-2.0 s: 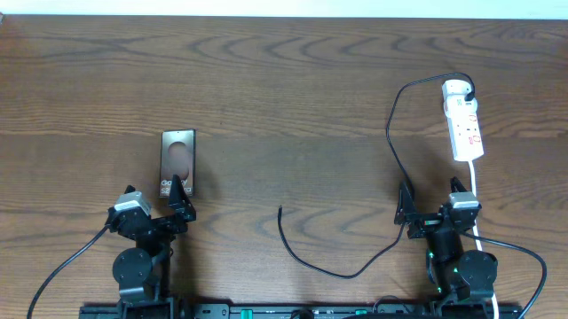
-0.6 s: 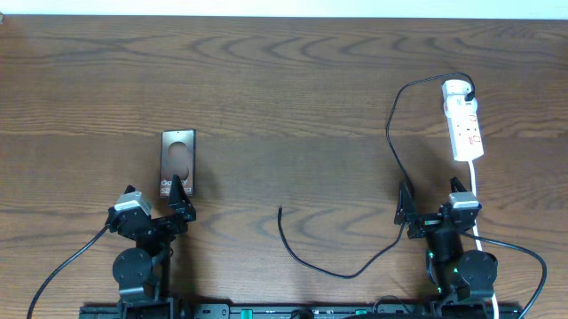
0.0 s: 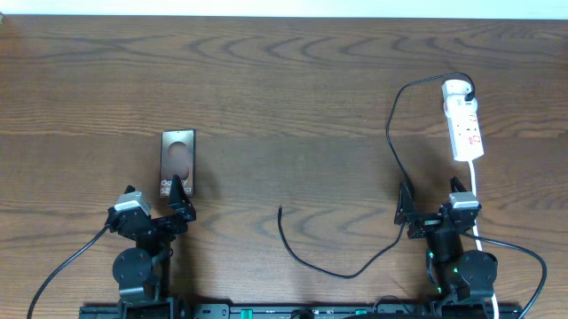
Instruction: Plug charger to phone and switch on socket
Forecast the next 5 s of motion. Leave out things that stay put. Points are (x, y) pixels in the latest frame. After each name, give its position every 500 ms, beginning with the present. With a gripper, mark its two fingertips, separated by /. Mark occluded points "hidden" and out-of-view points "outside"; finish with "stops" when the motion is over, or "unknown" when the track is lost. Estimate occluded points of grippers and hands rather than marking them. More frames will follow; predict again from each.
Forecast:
robot's left gripper: (136, 187)/(177, 178) (137, 187)/(178, 178) (122, 160)/(169, 152) (128, 107)/(173, 100) (147, 129)/(189, 121) (154, 150)/(194, 143) (159, 163)/(198, 158) (160, 161)/(199, 156) (161, 159)/(199, 157) (158, 161)/(197, 159) (160, 165)/(198, 163)

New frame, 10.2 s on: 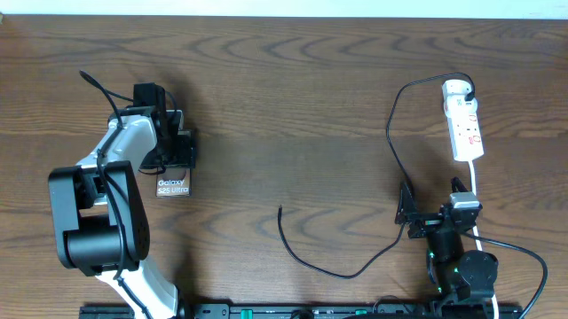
Galaxy smartphone: (174, 163) (174, 163) (174, 163) (174, 163) (192, 140) (213, 113) (214, 108) (214, 108) (206, 123) (198, 134) (192, 139)
robot's left gripper: (163, 163)/(192, 162) (163, 163)/(192, 162) (163, 163)/(192, 162) (164, 162)/(192, 162) (159, 124)/(190, 120) (203, 120)/(219, 99) (216, 121)/(209, 83) (218, 119)/(209, 81) (214, 119)/(207, 82) (177, 159)/(178, 125) (175, 163)/(177, 129)

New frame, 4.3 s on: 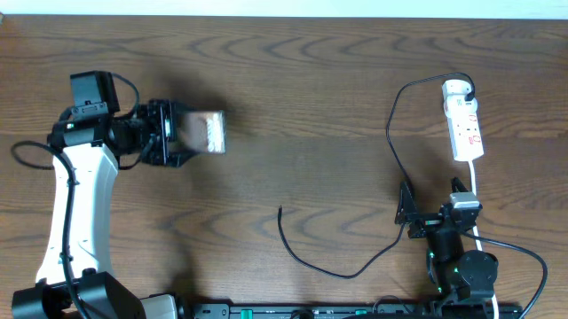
Galaxy smartphone: (201, 132) (195, 137) (189, 142) (189, 142) (195, 144) (201, 145) (211, 149) (220, 153) (225, 154) (229, 154) (233, 155)
robot's left gripper: (193, 148)/(192, 113) (171, 164)/(172, 130) (179, 160)/(180, 126) (181, 156)/(183, 122) (184, 157)/(186, 123) (187, 158)/(191, 125) (202, 164)/(206, 130) (207, 167)/(211, 133) (218, 169)/(224, 136) (222, 170)/(227, 136) (223, 170)/(228, 137)
robot's right gripper: (405, 182)/(452, 179) (405, 181)/(453, 178) (406, 176)/(452, 169) (376, 127)/(409, 108) (321, 93)/(327, 99) (245, 127)/(258, 137) (239, 131)/(253, 139) (230, 151)/(246, 155) (227, 161)/(235, 161) (230, 161)/(238, 161) (232, 158)/(238, 158)

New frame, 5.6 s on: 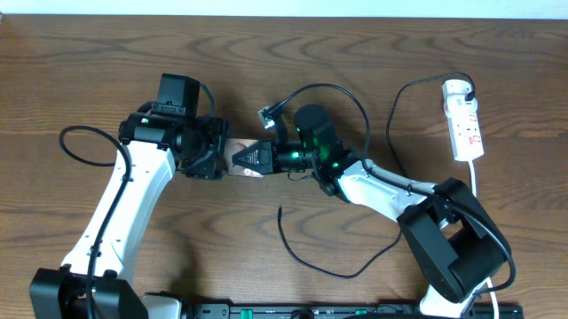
Galaxy smartphone: (234, 156) (243, 145) (282, 97) (292, 64) (264, 89) (248, 104) (240, 113) (241, 108) (240, 105) (238, 104) (236, 101)
robot's left gripper: (225, 165)/(228, 141) (226, 150)/(232, 125) (235, 106)/(248, 87) (244, 80)/(252, 66) (237, 93)/(238, 75) (216, 87)/(215, 67) (209, 88)/(207, 68) (215, 90)/(213, 70) (215, 87)/(212, 67) (217, 85)/(214, 68) (214, 80)/(214, 76)
robot's right gripper: (235, 158)/(235, 158) (238, 153)/(238, 153) (300, 96)/(301, 96) (306, 64)/(306, 64) (276, 86)/(276, 86) (256, 109)/(256, 109) (247, 116)/(247, 116) (249, 111)/(249, 111) (247, 109)/(248, 109) (246, 108)/(246, 108) (243, 106)/(243, 106)

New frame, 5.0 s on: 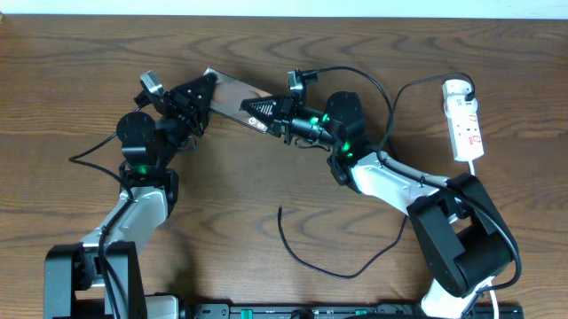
Galaxy smartphone: (236, 101) (234, 100) (226, 101) (204, 105) (154, 124) (152, 137) stops
robot's left gripper: (214, 80)/(214, 76) (213, 78)/(213, 77) (214, 78)/(214, 77) (170, 80)/(169, 79) (122, 107)/(121, 106) (129, 112)/(129, 111) stops
robot's right gripper: (243, 106)/(243, 106) (243, 105)/(243, 105) (238, 96)/(244, 118) (240, 99)/(247, 119) (254, 125)/(275, 142) (278, 161)/(319, 157) (270, 217)/(310, 209) (283, 220)/(303, 218) (280, 223)/(305, 219) (280, 211)/(306, 207) (268, 218)/(293, 212)

